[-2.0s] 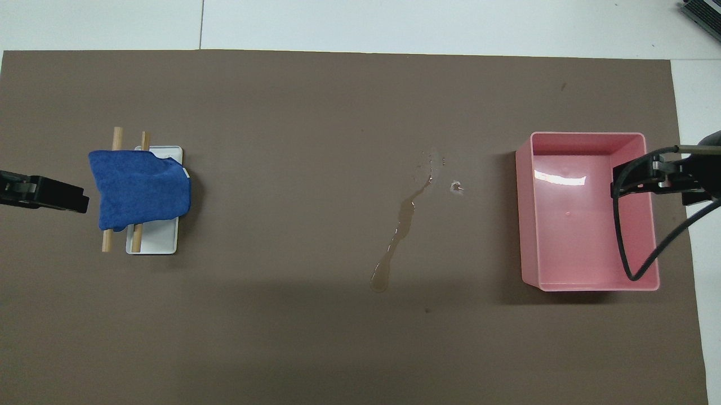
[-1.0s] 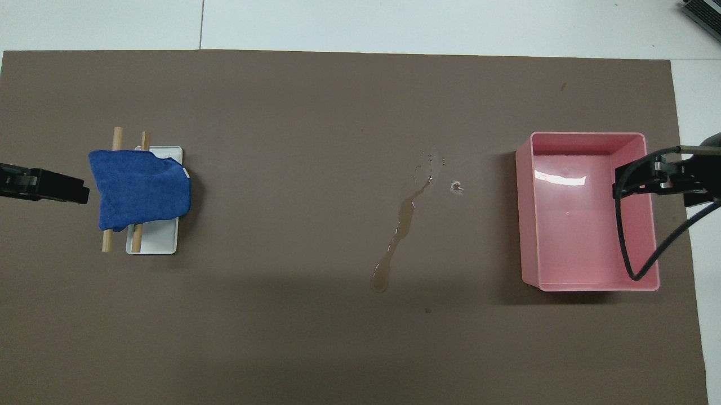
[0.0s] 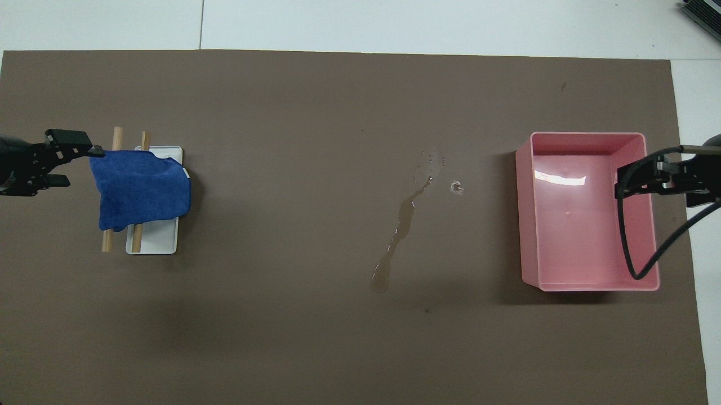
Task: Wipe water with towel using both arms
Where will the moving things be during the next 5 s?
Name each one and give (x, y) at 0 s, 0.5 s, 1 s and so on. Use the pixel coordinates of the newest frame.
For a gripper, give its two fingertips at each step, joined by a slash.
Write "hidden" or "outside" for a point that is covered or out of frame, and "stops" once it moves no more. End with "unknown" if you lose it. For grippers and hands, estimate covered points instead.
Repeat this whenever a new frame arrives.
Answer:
blue towel: (139, 188) (139, 188) (139, 188) (141, 186) (140, 182) (124, 178) (143, 179) (212, 186) (263, 190) (315, 182) (344, 189)
robot's left gripper: (97, 151)/(64, 179) (106, 159)/(80, 188) (114, 152)/(93, 182) (112, 159)/(103, 170) (103, 159)/(100, 163) (87, 151)/(84, 155) (117, 148)/(114, 154) (191, 158)/(188, 164) (252, 162)/(251, 169) (281, 155)/(281, 163) (307, 163)/(308, 171)
robot's right gripper: (688, 199)/(620, 192) (688, 199)/(620, 192) (688, 199)/(620, 192) (688, 199)/(620, 192) (688, 199)/(620, 192) (688, 199)/(620, 192) (687, 200)/(620, 192) (643, 203)/(581, 194) (540, 190)/(481, 199) (431, 198)/(375, 224) (365, 212)/(308, 249)

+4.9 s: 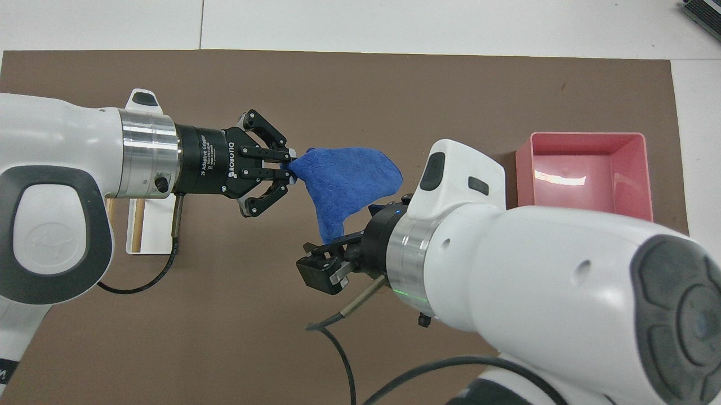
blue towel: (345, 186) (340, 203) (341, 201) (346, 200) (360, 221) (367, 299) (336, 337) (335, 335) (361, 304) (379, 295) (387, 290)
robot's left gripper: (305, 161)/(305, 169) (305, 185)/(305, 193) (309, 188)/(309, 196) (315, 179)/(315, 189) (274, 135)/(269, 200) (191, 105)/(171, 161) (128, 117)/(80, 140) (111, 195)/(49, 187) (101, 207)/(38, 198) (95, 207)/(31, 198) (97, 208)/(32, 200)
robot's right gripper: (371, 213)/(313, 249) (372, 181)/(323, 224) (358, 190)/(335, 210) (354, 195)/(347, 201) (380, 230)/(373, 234) (377, 313)/(371, 316) (346, 347)/(340, 349) (350, 341)/(344, 343) (386, 302)/(381, 304) (411, 285)/(406, 287) (416, 272)/(411, 275)

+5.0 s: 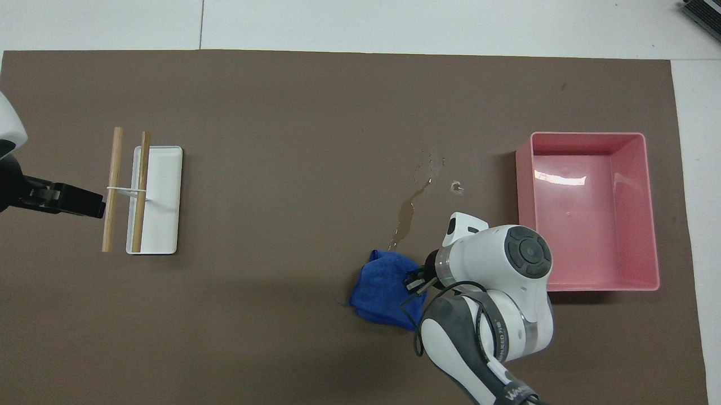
blue towel: (388, 290) (385, 278) (387, 265) (394, 251) (405, 231) (428, 200) (438, 187) (438, 168) (449, 180) (436, 199) (394, 232)
robot's right gripper: (416, 273)/(411, 276) (411, 259)/(407, 262) (412, 246)/(407, 249) (421, 236)/(417, 238) (434, 218)/(430, 220) (457, 186)/(453, 188) (469, 162)/(465, 164) (467, 156)/(462, 157) (477, 171)/(471, 173) (476, 193)/(470, 194) (407, 242)/(400, 244)

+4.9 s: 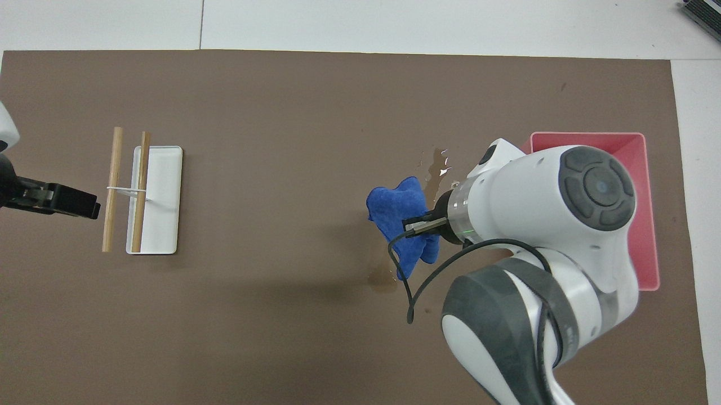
blue towel: (403, 219) (357, 284) (340, 321) (350, 301) (359, 289) (377, 274) (397, 249) (407, 221) (420, 196) (426, 182) (430, 168)
robot's right gripper: (421, 227)/(415, 228) (353, 312)/(346, 314) (363, 321)/(358, 324) (381, 289)/(376, 291) (392, 271)/(388, 273) (406, 259)/(402, 261) (427, 237)/(423, 239) (435, 206)/(430, 208) (448, 183)/(444, 185) (455, 170)/(450, 172) (458, 153)/(453, 156)

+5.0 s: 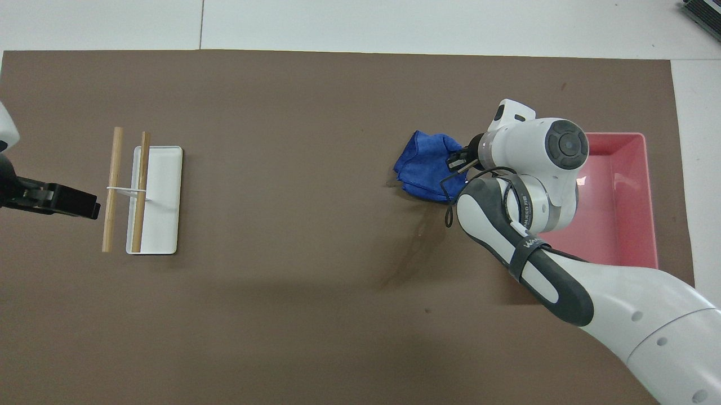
blue towel: (430, 166) (434, 158) (434, 155) (450, 158) (480, 170) (546, 195) (563, 204) (567, 215) stops
robot's right gripper: (458, 152)/(454, 155) (462, 142)/(458, 144) (461, 142)/(457, 144) (466, 146)/(462, 148) (503, 167)/(497, 169) (573, 190)/(567, 191) (598, 200)/(592, 201) (588, 214)/(583, 214) (610, 206)/(582, 207) (665, 190)/(614, 192) (655, 195)/(594, 192)

